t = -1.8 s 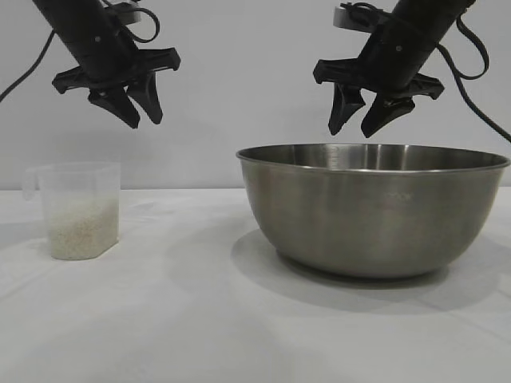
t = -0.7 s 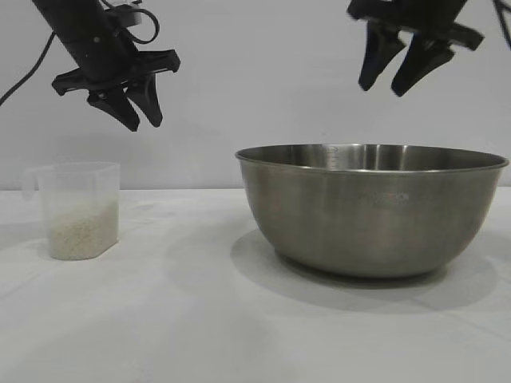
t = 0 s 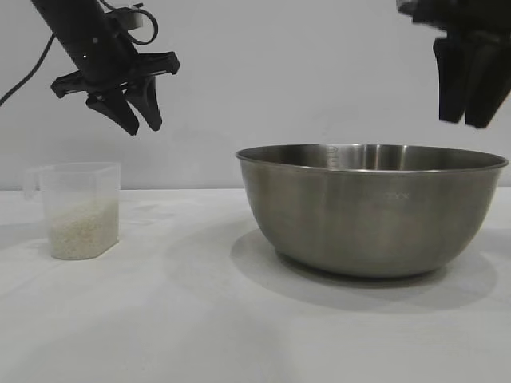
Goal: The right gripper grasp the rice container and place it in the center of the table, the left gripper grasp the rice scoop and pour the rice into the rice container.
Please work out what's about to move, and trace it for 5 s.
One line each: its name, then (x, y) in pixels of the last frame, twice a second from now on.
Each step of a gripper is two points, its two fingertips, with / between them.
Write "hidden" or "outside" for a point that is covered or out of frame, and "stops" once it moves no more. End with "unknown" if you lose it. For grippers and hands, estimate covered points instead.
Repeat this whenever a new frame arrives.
stainless steel bowl: (372, 208) (328, 215) (287, 222) (282, 227) stops
left gripper: (133, 134)/(157, 130) (133, 134)/(157, 130) (133, 134)/(157, 130) (133, 134)/(157, 130) (133, 134)/(157, 130) (133, 134)/(157, 130) (133, 135)/(156, 131) (133, 124)/(156, 119) (132, 94)/(155, 90) (87, 68)/(114, 64) (62, 54)/(90, 51)
right gripper: (450, 121)/(477, 126) (414, 151)/(433, 153) (380, 179)/(391, 178) (367, 109)/(394, 116) (407, 27)/(445, 33) outside outside outside outside outside outside

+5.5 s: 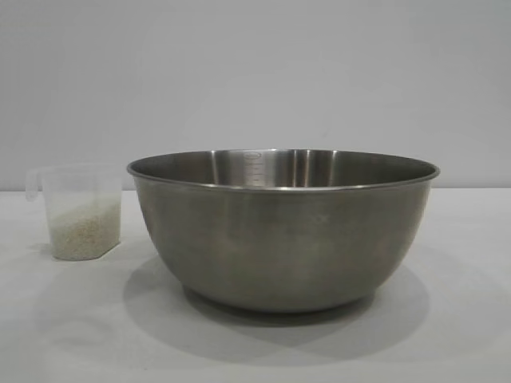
clear plastic measuring cup: (78, 210) (78, 210) (78, 210) (78, 210) (78, 210) (78, 210) (78, 210) (78, 210) (83, 210) (88, 209) (94, 201)
left gripper: outside outside (11, 184)/(10, 161) (29, 186)/(20, 160) (14, 237)/(6, 209) (4, 249)/(1, 222) (27, 230)/(10, 208) (50, 210)/(30, 203) (65, 196)/(49, 196) (74, 189)/(60, 190) (84, 173)/(70, 174)

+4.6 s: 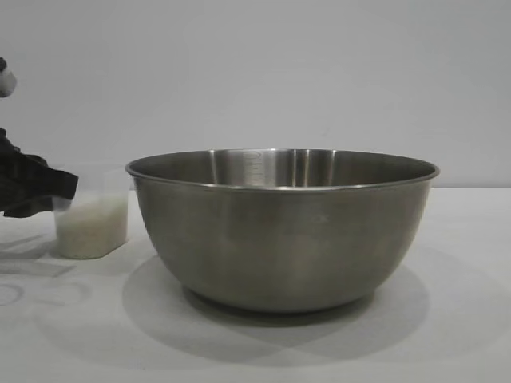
clear plastic measuring cup: (89, 208) (95, 200) (129, 122) (188, 65) (221, 51) (246, 70) (249, 53) (245, 38) (242, 30) (240, 28) (237, 23)
left gripper: (75, 188)/(61, 189) (86, 169)/(72, 171) (122, 89)/(109, 88) (198, 26)/(186, 20) (247, 3)/(245, 0) (286, 17)/(283, 26) (295, 4)/(291, 11) (290, 0)/(286, 1) (286, 0)/(282, 0) (284, 0)/(280, 0) (280, 5)/(276, 6)

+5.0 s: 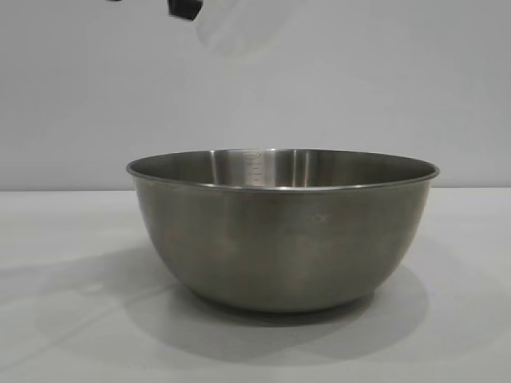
clear plastic measuring cup: (244, 18) (156, 91) (69, 165) (60, 205) (65, 219) stops
left gripper: (289, 0)/(285, 0) (174, 68)/(166, 69) (59, 137)/(48, 139) (38, 190)/(26, 184) (21, 232)/(6, 207) outside outside outside outside outside outside

